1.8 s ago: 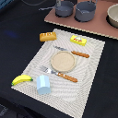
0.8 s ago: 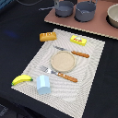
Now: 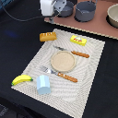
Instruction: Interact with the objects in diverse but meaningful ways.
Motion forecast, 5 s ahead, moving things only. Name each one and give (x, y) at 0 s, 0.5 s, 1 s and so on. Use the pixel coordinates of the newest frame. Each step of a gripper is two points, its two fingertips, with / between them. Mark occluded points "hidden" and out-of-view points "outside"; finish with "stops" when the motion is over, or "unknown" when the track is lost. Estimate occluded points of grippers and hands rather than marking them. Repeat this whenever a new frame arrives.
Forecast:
gripper: (53, 20)/(59, 11) (52, 22)/(58, 14) (51, 27)/(53, 17) (51, 29)/(52, 19) (51, 31)/(51, 22) (51, 35)/(49, 25) (52, 38)/(49, 28) (52, 39)/(49, 30) (52, 39)/(48, 31) (51, 38)/(49, 33) (52, 35)/(50, 29)

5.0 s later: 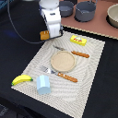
toy bread loaf: (49, 35) (48, 25) (44, 33) (45, 40) (45, 45) (42, 51) (42, 53) stops
gripper: (52, 35)/(50, 29) (51, 25)/(48, 21) (48, 33)/(44, 28) (48, 42)/(44, 36) (50, 46)/(45, 40) (46, 52)/(42, 45) (45, 56)/(40, 45) (47, 52)/(41, 41) (40, 54)/(35, 42) (28, 66)/(26, 52) (18, 77)/(19, 61)

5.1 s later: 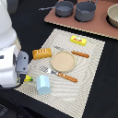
yellow toy banana: (22, 79) (22, 79) (22, 79) (21, 80) (20, 80) (19, 78) (31, 65) (43, 52) (51, 49) (59, 47) (65, 45)
gripper: (17, 78)/(19, 62) (20, 81)/(22, 65) (22, 84)/(24, 68) (22, 83)/(23, 71) (21, 80)/(21, 76) (19, 77)/(20, 73) (27, 63)/(27, 59) (44, 51)/(43, 48) (57, 42)/(56, 39) (63, 41)/(61, 38) (65, 46)/(63, 43)

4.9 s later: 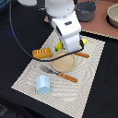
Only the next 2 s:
yellow toy banana: (65, 44) (64, 50) (63, 54) (63, 56) (63, 56)
gripper: (65, 45)/(63, 42) (64, 50)/(62, 47) (62, 54)/(61, 51) (64, 59)/(61, 51) (70, 57)/(65, 44)

